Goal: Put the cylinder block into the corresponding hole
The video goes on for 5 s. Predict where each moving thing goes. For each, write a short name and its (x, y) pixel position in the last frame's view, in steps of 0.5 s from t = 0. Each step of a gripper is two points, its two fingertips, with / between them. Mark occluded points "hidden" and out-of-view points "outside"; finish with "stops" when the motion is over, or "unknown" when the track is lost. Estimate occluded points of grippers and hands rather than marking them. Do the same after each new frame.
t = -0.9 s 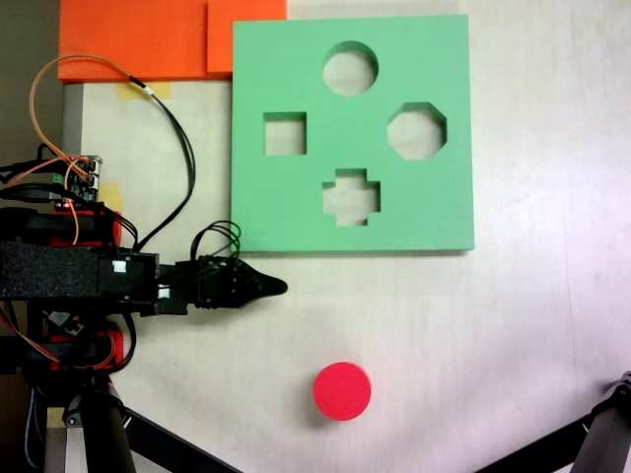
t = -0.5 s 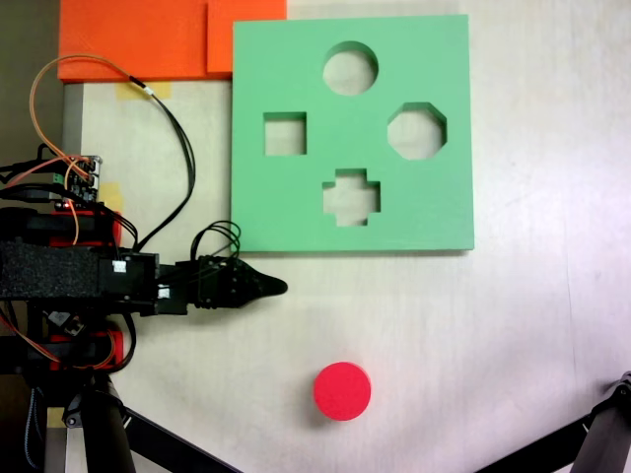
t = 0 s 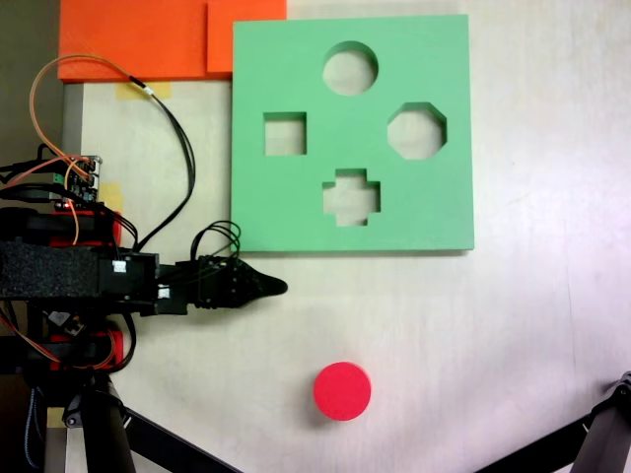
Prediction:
red cylinder block: (342, 391) (342, 391) (342, 391) (342, 391) (342, 391) (344, 391) (353, 391) (363, 386) (357, 375) (339, 319) (318, 195)
gripper: (279, 281)/(237, 282) (293, 290)/(260, 280) (293, 329)/(285, 294) (279, 372)/(280, 316) (318, 402)/(319, 337) (352, 417)/(353, 352) (369, 421)/(371, 358) (386, 403)/(385, 361) (385, 399)/(383, 358) (362, 351)/(371, 311) (349, 186)/(329, 164)

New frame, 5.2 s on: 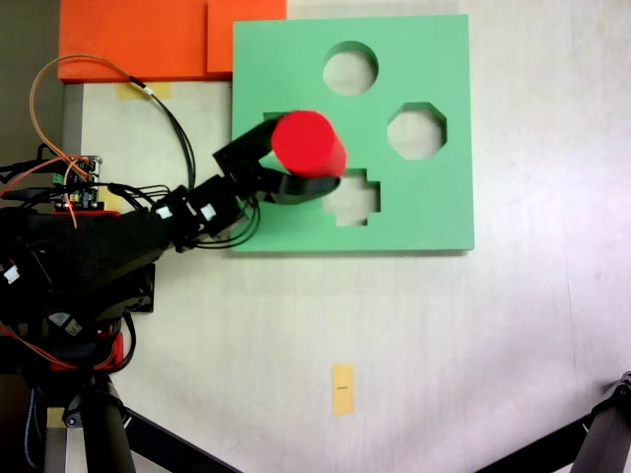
red cylinder block: (310, 146) (329, 77) (345, 52) (348, 51) (349, 55) (350, 59) stops
gripper: (336, 142)/(310, 129) (358, 46)/(323, 49) (371, 41)/(334, 47) (372, 36)/(335, 44) (378, 39)/(333, 48) (363, 61)/(309, 65) (343, 201)/(317, 193) (288, 284)/(247, 282) (276, 282)/(239, 283) stops

